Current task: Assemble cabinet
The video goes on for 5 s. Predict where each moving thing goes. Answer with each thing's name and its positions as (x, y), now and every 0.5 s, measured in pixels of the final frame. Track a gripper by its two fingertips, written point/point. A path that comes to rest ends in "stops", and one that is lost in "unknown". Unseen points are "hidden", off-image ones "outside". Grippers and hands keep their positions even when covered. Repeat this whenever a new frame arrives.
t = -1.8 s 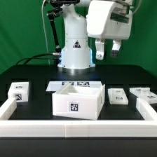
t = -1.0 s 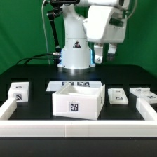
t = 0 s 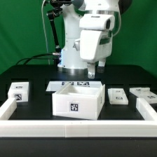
white cabinet body: (79, 101) (79, 101) (79, 101) (79, 101) (79, 101) (79, 101) (78, 100) (81, 102) (88, 105) (92, 105) (109, 108)
gripper: (92, 78)/(100, 73) (92, 89)/(98, 83) (91, 97)/(97, 89) (91, 99)/(97, 90) (91, 99)/(97, 90) (92, 97)/(96, 92) (94, 94)/(94, 94) (94, 94)/(94, 94) (95, 98)/(95, 97) (99, 98)/(99, 98) (112, 101)/(112, 100)

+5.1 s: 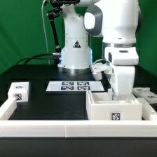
white cabinet body: (113, 109) (124, 111) stops
white cabinet door: (145, 95) (145, 95) (145, 95) (145, 95) (145, 95) (145, 95) (145, 95) (145, 95) (145, 95) (144, 94) (137, 92)
gripper: (116, 101)/(115, 100) (126, 103)/(126, 103) (127, 103)/(125, 100) (128, 92)/(124, 85) (130, 85)/(127, 79) (138, 84)/(129, 80) (147, 86)/(136, 81) (151, 90)/(140, 84) (151, 94)/(140, 87) (147, 93)/(143, 90) (145, 92)/(144, 91)

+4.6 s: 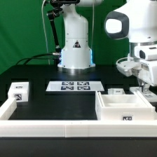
white cabinet door: (144, 94) (136, 91) (127, 89) (123, 88) (123, 87) (123, 87) (124, 87) (124, 87) (125, 88) (125, 89) (126, 90)
gripper: (145, 92)/(144, 91) (145, 92)/(144, 91) (136, 84)/(135, 84) (123, 85)/(123, 85) (121, 84)/(121, 84) (123, 84)/(122, 83) (123, 84)/(123, 84) (124, 85)/(123, 84) (125, 85)/(124, 85) (125, 87)/(124, 86) (124, 87)/(124, 86)

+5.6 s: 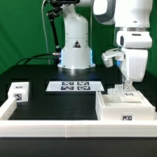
white cabinet door: (127, 92) (128, 93) (131, 97) (133, 99) stops
gripper: (127, 90)/(127, 89) (127, 91)/(127, 90) (130, 95)/(129, 94) (132, 98)/(132, 97) (133, 98)/(132, 97) (136, 96)/(130, 91) (127, 79)/(125, 73) (123, 77)/(122, 72) (123, 78)/(122, 73) (122, 87)/(121, 80) (120, 92)/(119, 84)

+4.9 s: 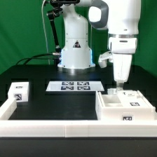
white cabinet door: (118, 96) (118, 96) (118, 96) (118, 95) (115, 86) (110, 84) (107, 85) (107, 86) (107, 87) (107, 87) (107, 89)
gripper: (120, 91)/(119, 84) (119, 95)/(118, 87) (118, 95)/(118, 92) (118, 94)/(118, 93) (116, 83)/(116, 82) (109, 81)/(109, 80) (108, 82)/(108, 81) (107, 83)/(107, 82) (107, 84)/(107, 83) (107, 84)/(107, 83) (107, 86)/(107, 85)

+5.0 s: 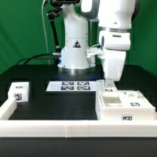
white cabinet door: (107, 89) (109, 92) (110, 94) (110, 95) (112, 99) (112, 100) stops
gripper: (107, 86)/(107, 85) (109, 90)/(109, 89) (109, 91)/(109, 90) (110, 93)/(110, 92) (112, 98)/(112, 97) (112, 99)/(112, 98) (113, 96)/(111, 92) (101, 83)/(105, 78) (113, 78)/(124, 75) (113, 78)/(123, 75) (106, 80)/(125, 77)

